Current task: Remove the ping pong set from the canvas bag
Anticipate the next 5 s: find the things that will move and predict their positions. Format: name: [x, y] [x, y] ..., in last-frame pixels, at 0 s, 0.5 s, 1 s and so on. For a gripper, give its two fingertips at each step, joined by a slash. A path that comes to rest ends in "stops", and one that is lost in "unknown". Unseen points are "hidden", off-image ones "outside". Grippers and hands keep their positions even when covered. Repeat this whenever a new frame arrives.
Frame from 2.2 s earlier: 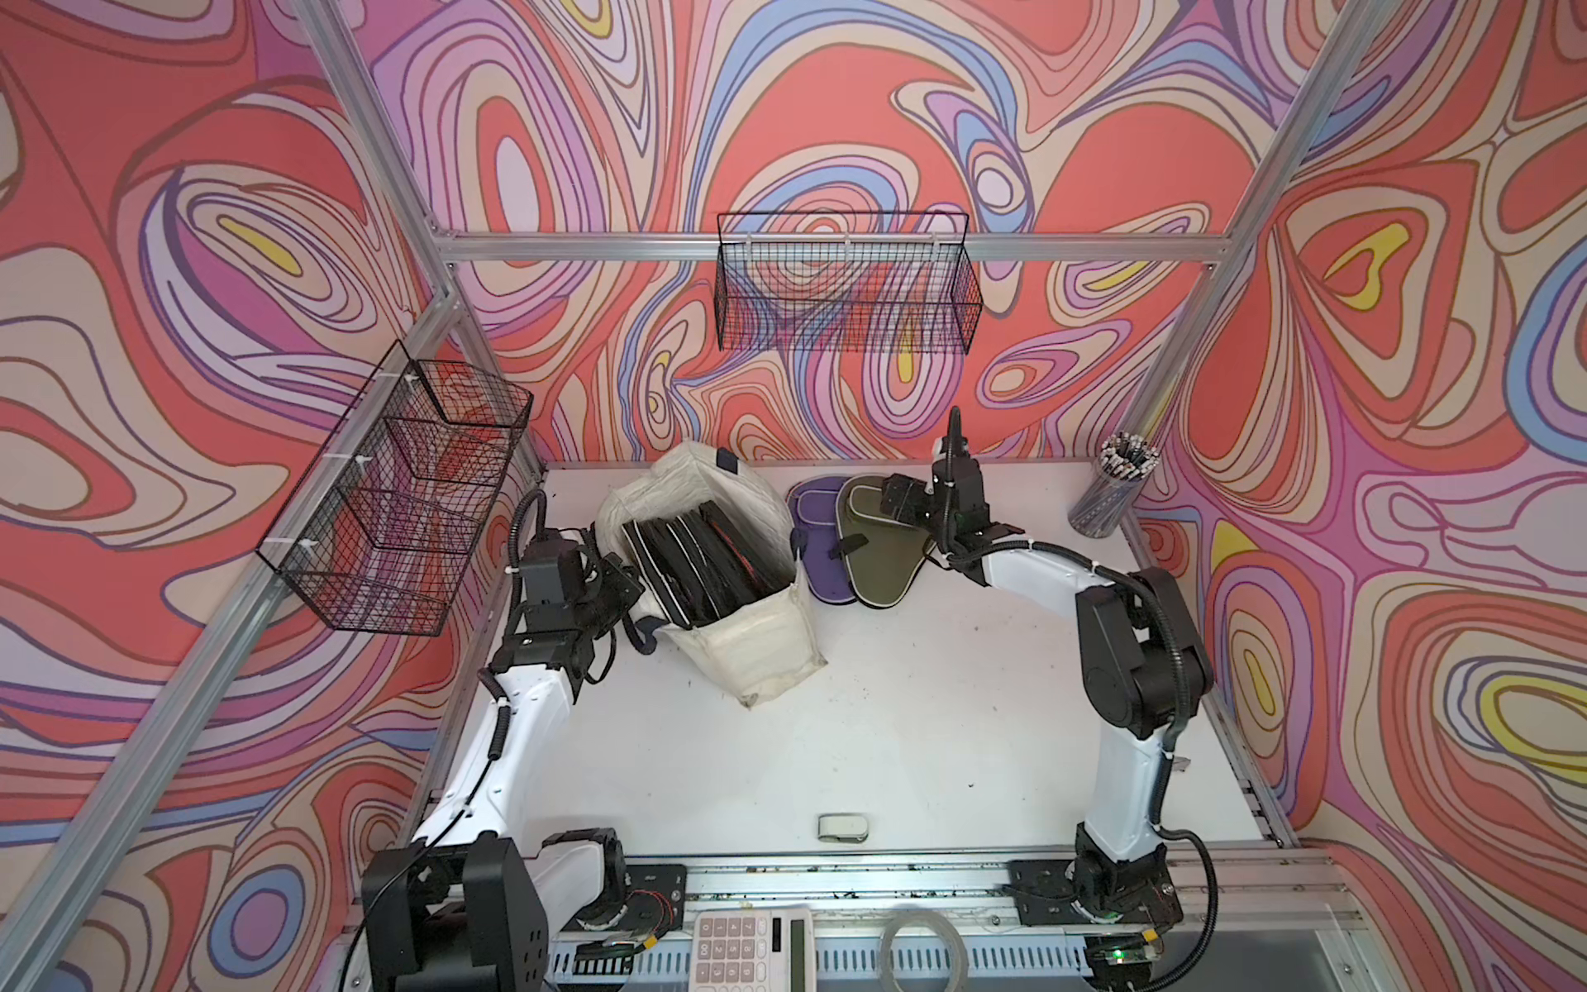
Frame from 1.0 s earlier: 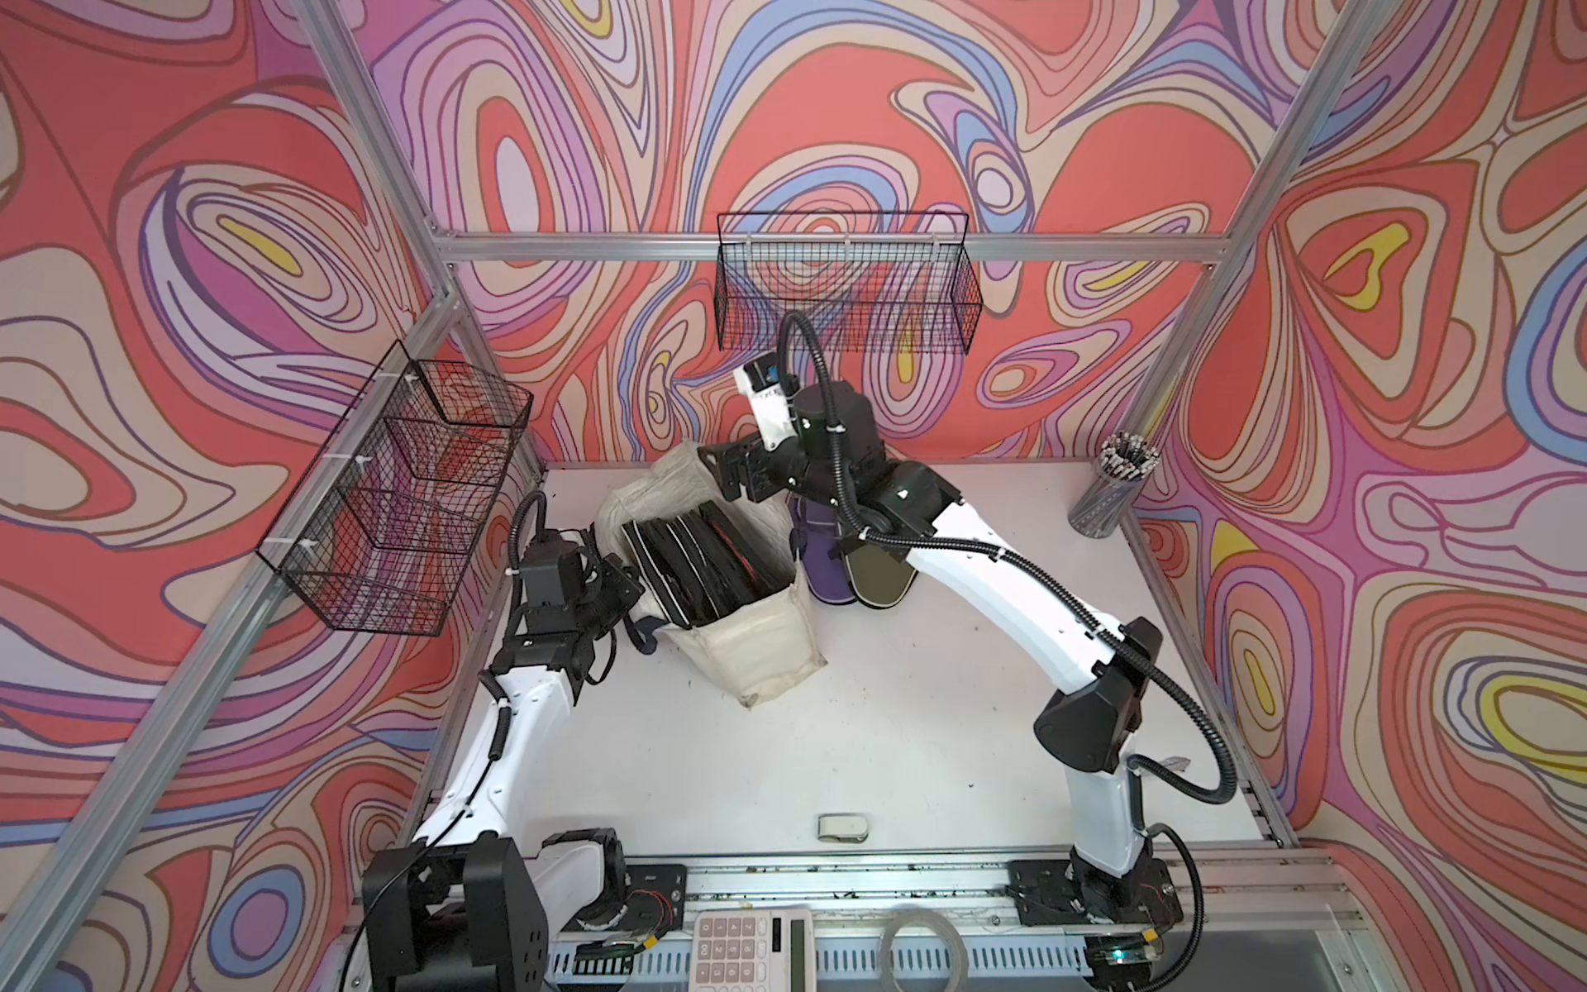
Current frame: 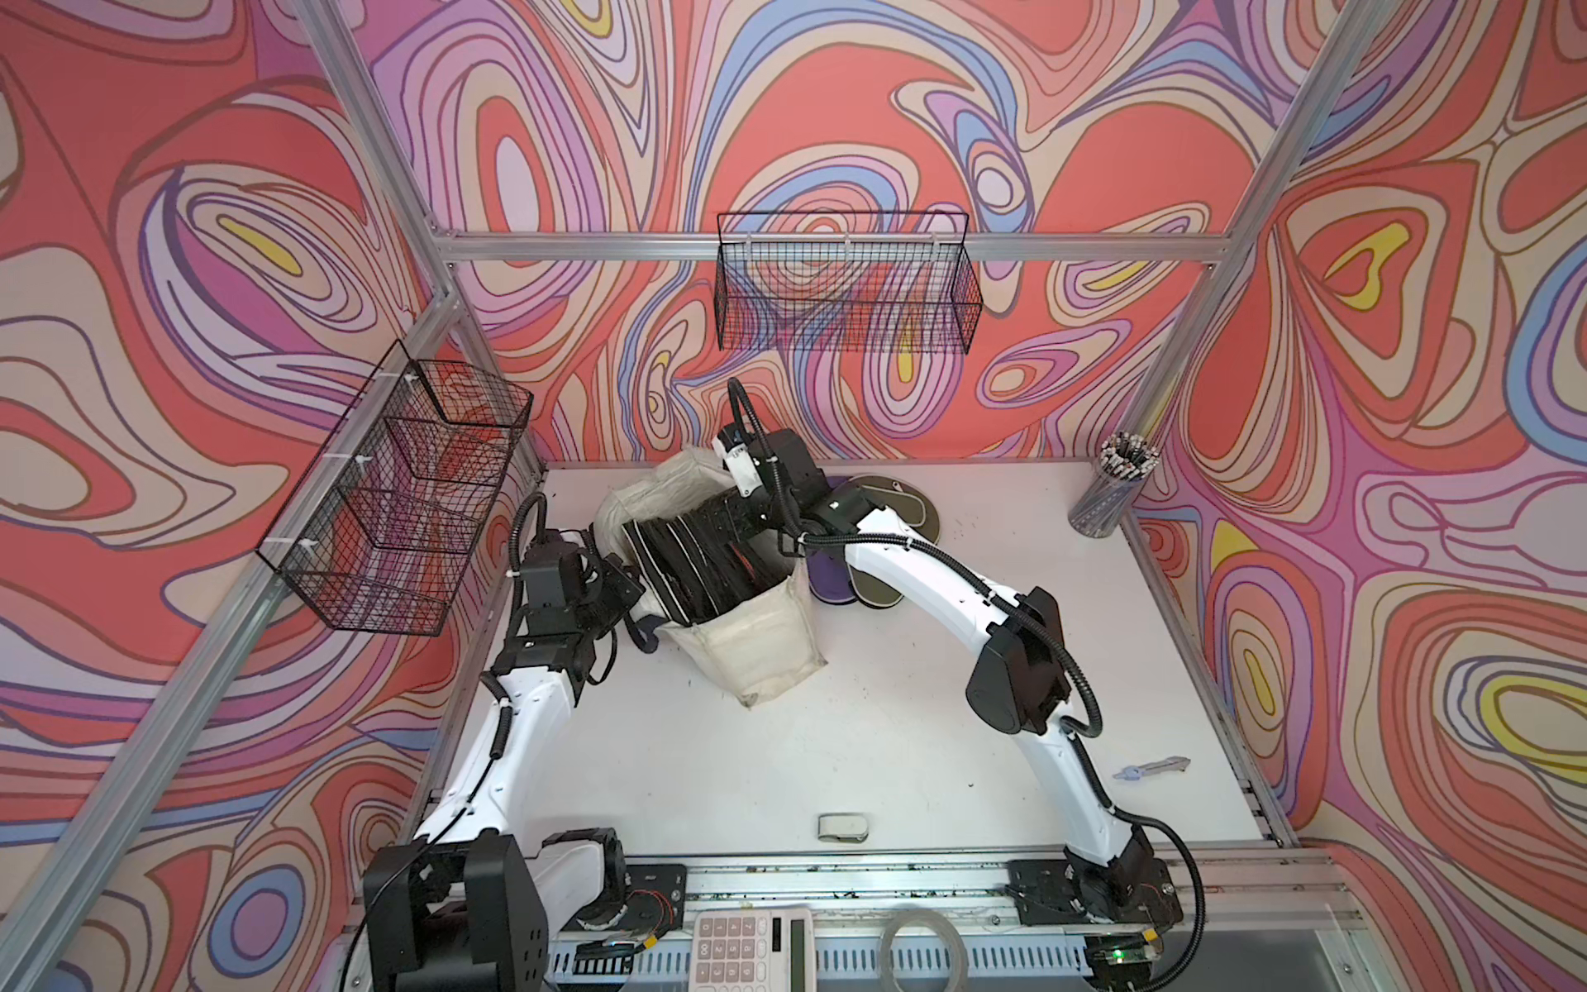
red ping pong paddle set in clear black-trimmed case: [739, 556] [739, 555] [741, 552] [743, 552] [739, 556] [739, 549] [739, 543] [739, 527] [739, 506] [778, 472] [818, 438]
robot's right gripper: [700, 513]/[744, 491] [711, 520]/[748, 503] [724, 525]/[757, 509] [728, 535]/[759, 515] [739, 536]/[741, 534] [732, 529]/[737, 526] [728, 523]/[733, 519] [720, 499]/[726, 495] [717, 473]/[723, 469] [737, 415]/[744, 412] [802, 394]/[810, 392]

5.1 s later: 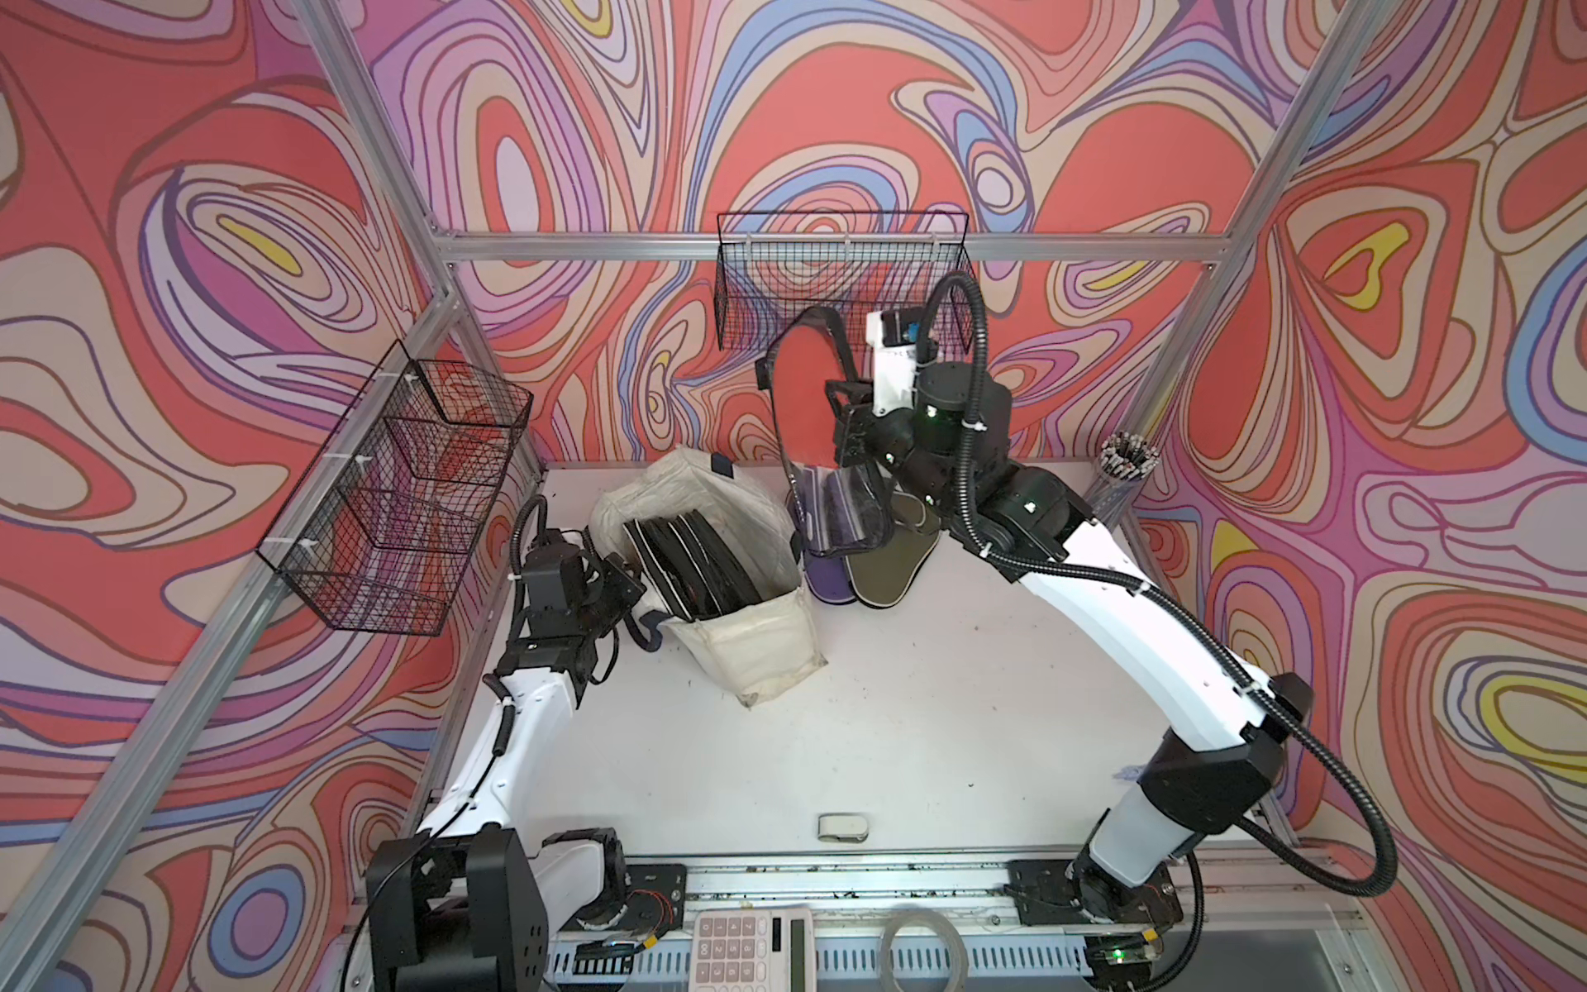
red ping pong paddle set in clear black-trimmed case: [826, 432] [867, 451] [908, 470] [950, 489] [941, 505] [933, 522] [934, 529] [937, 538] stops
robot's right gripper: [831, 385]/[839, 384] [985, 393]/[990, 396] [1008, 431]/[1012, 435] [988, 451]/[990, 454] [970, 479]/[972, 482] [966, 495]/[967, 498] [966, 498]/[968, 501] [962, 507]/[972, 525] [960, 505]/[983, 536] [970, 493]/[1003, 522] [899, 440]/[945, 450]

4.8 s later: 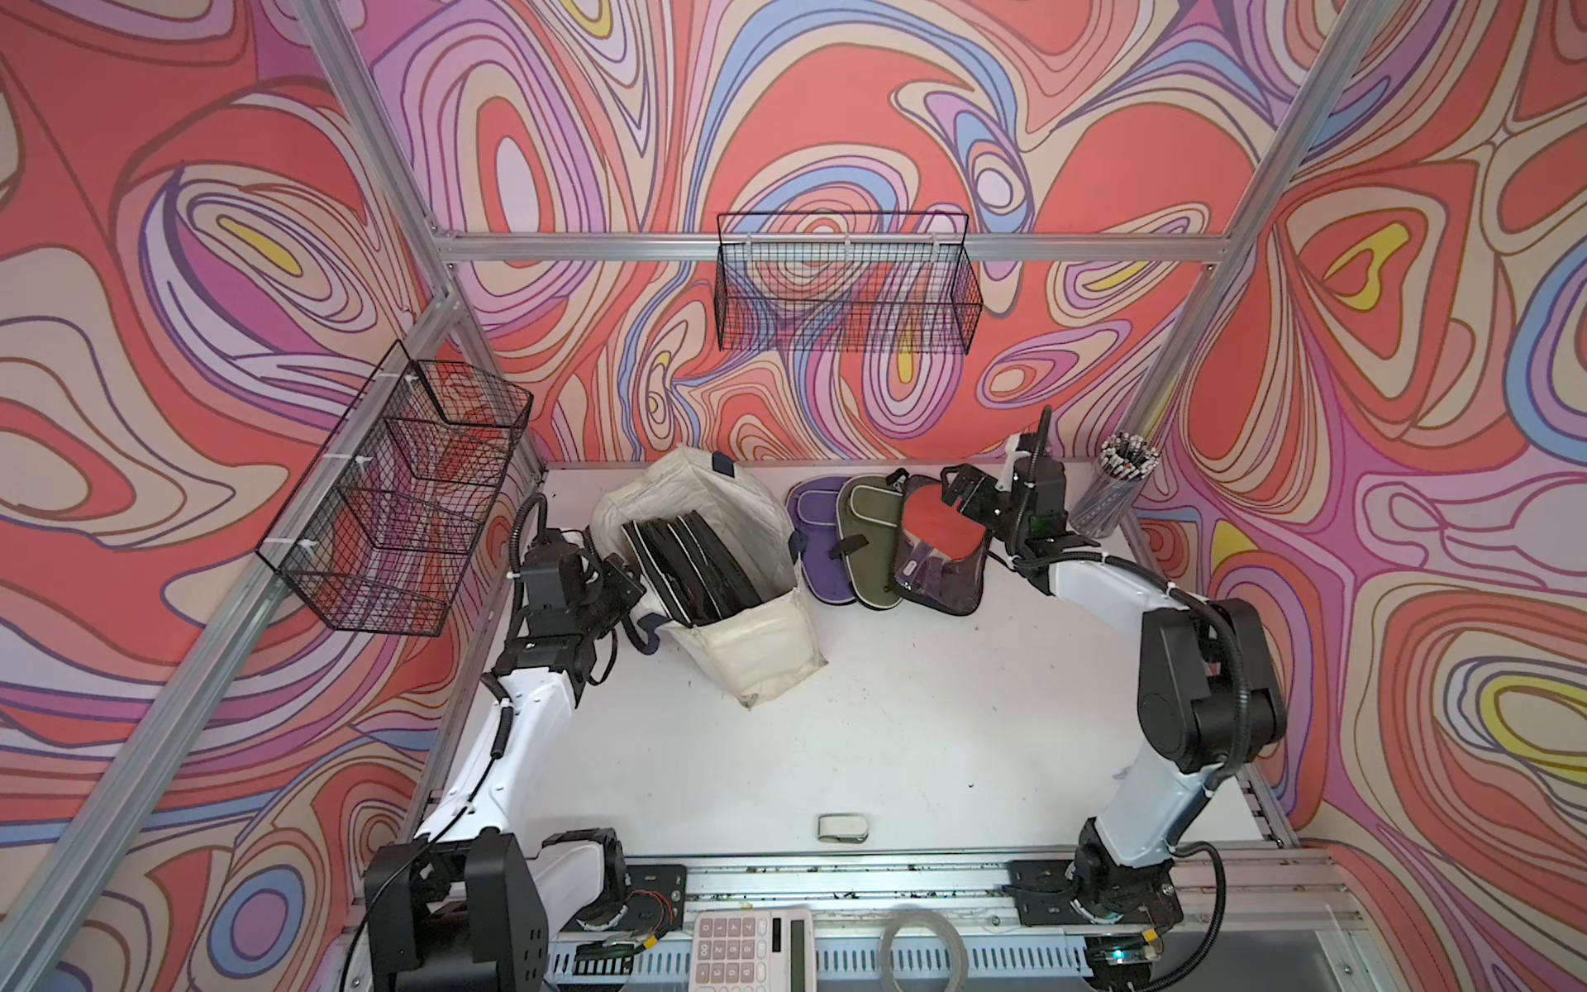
robot's right gripper: [943, 472]/[984, 492] [817, 431]/[870, 425] [686, 501]/[739, 472] [660, 530]/[705, 502] [681, 529]/[718, 509] [705, 535]/[742, 517] [715, 544]/[746, 528] [709, 551]/[732, 538] [710, 547]/[732, 534] [710, 542]/[732, 529] [702, 502]/[726, 489]

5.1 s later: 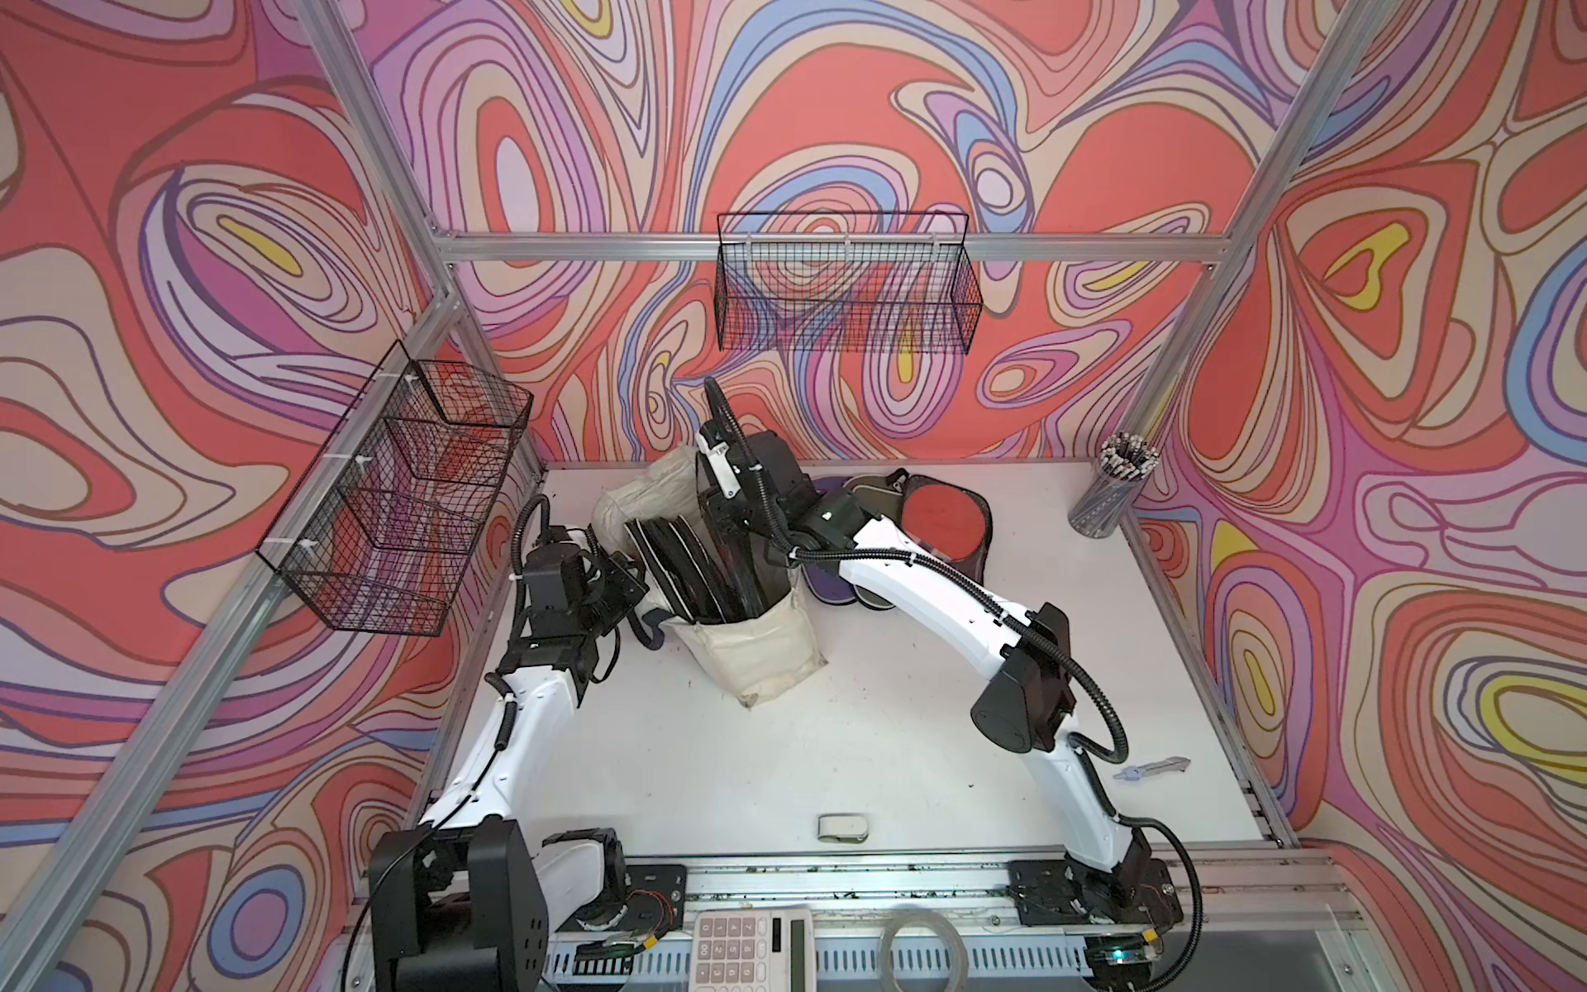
red ping pong paddle set in clear black-trimmed case: [737, 536] [739, 541] [741, 563] [749, 565] [754, 560] [754, 560] [751, 558] [747, 556] [746, 530] [750, 498] [799, 453]
robot's right gripper: [701, 498]/[725, 485] [703, 503]/[726, 490] [723, 537]/[744, 525] [736, 546]/[755, 534] [740, 544]/[762, 531] [738, 551]/[770, 533] [750, 544]/[758, 540] [747, 541]/[750, 540] [742, 499]/[746, 498] [743, 468]/[747, 466] [810, 404]/[814, 403]

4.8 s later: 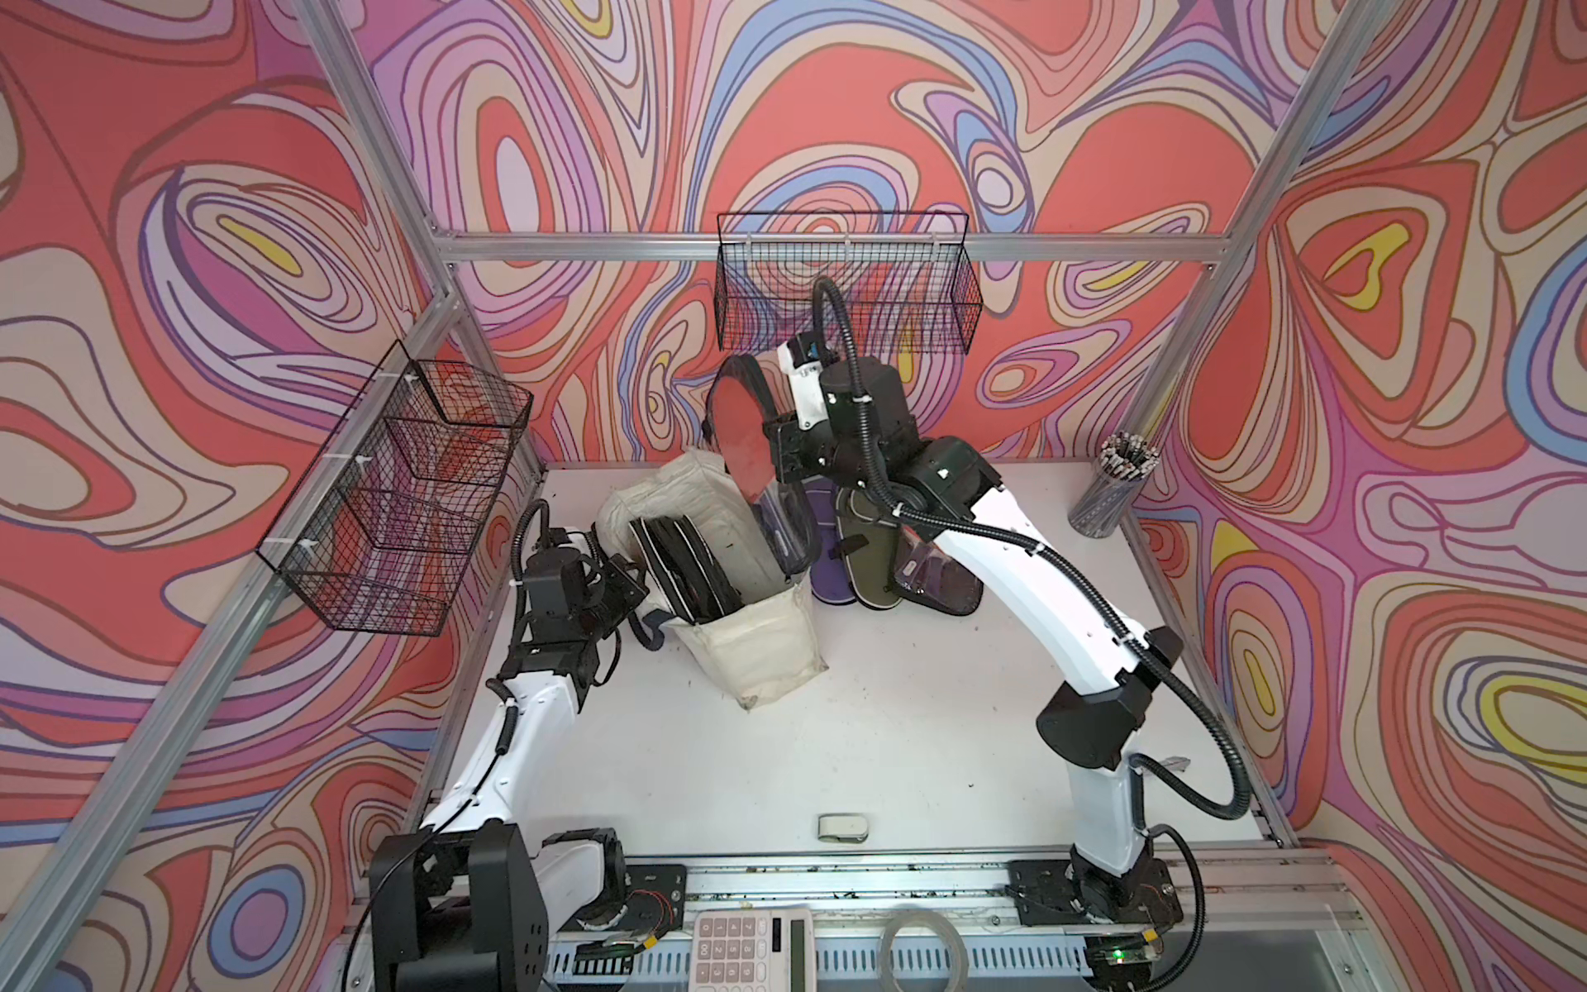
red ping pong paddle set in clear black-trimmed case: [761, 464] [870, 436] [940, 463] [1009, 491] [1003, 513] [978, 501] [956, 506] [943, 514] [947, 524] [955, 534] [963, 537]
robot's right gripper: [769, 425]/[773, 424] [894, 393]/[898, 394] [992, 432]/[995, 433] [1048, 460]/[1049, 462] [1028, 476]/[1028, 476] [1010, 448]/[1010, 448] [946, 451]/[946, 451] [983, 475]/[983, 475] [995, 531]/[995, 531] [1001, 532]/[1001, 532] [1007, 536]/[1007, 536]

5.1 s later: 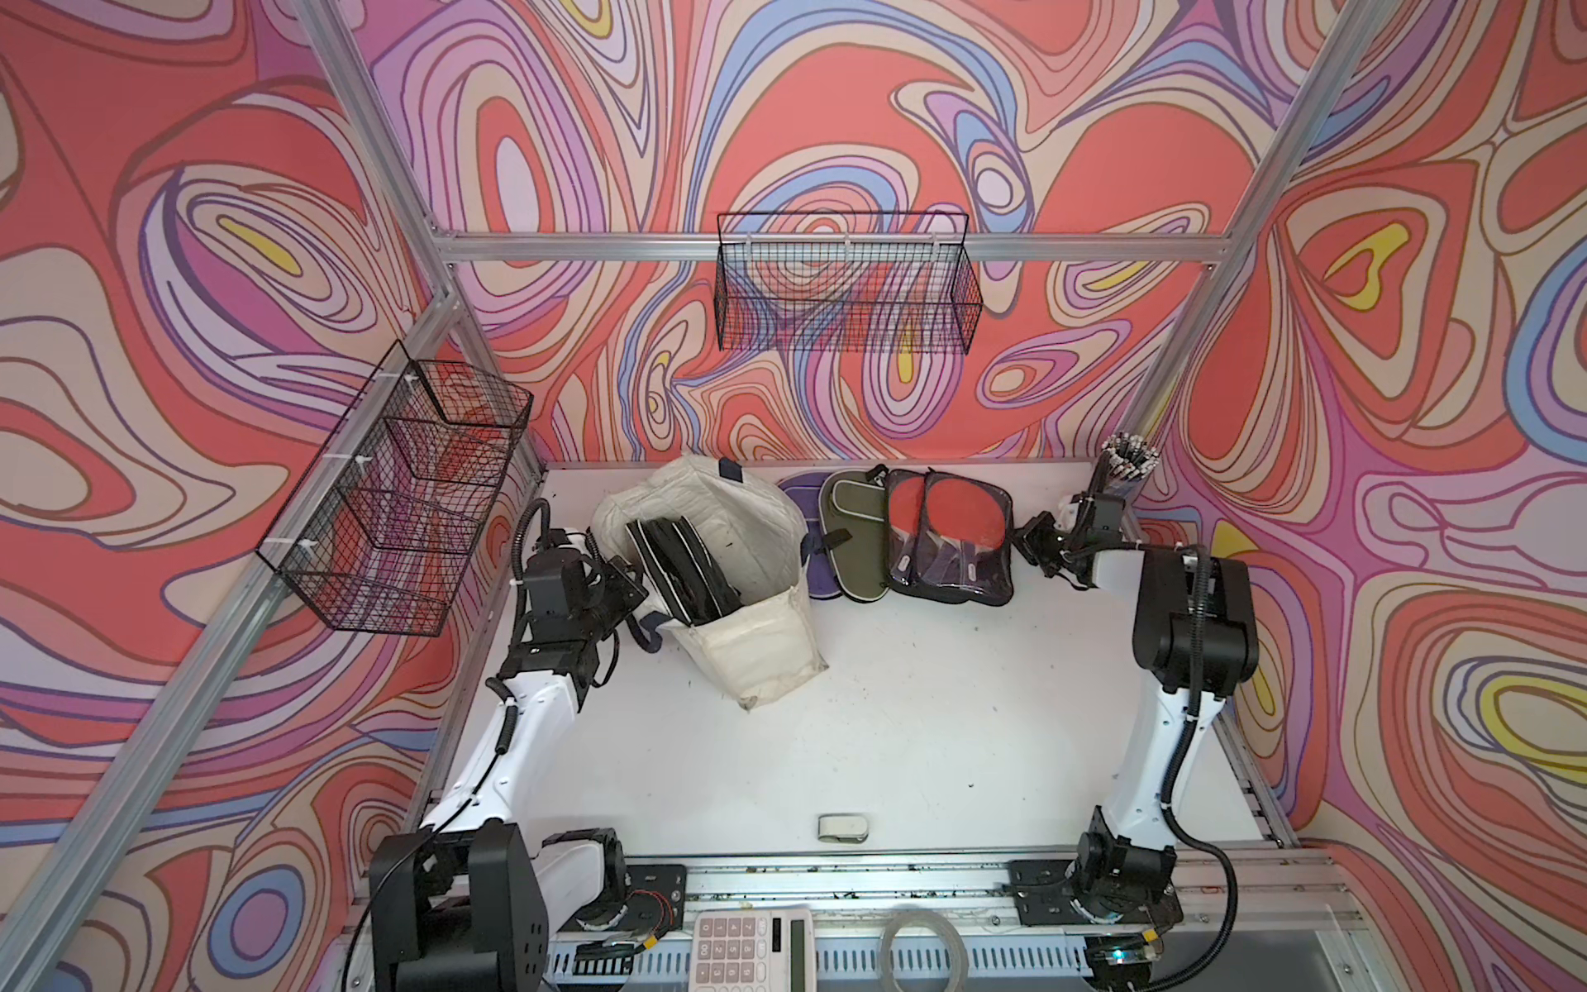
robot's right gripper: [1009, 534]/[1009, 534] [1015, 533]/[1015, 533] [1018, 511]/[1035, 529] [984, 459]/[1014, 479] [828, 434]/[868, 434] [692, 503]/[745, 482] [683, 548]/[732, 525] [691, 552]/[737, 530] [699, 548]/[738, 529] [705, 545]/[715, 540] [711, 541]/[712, 541]

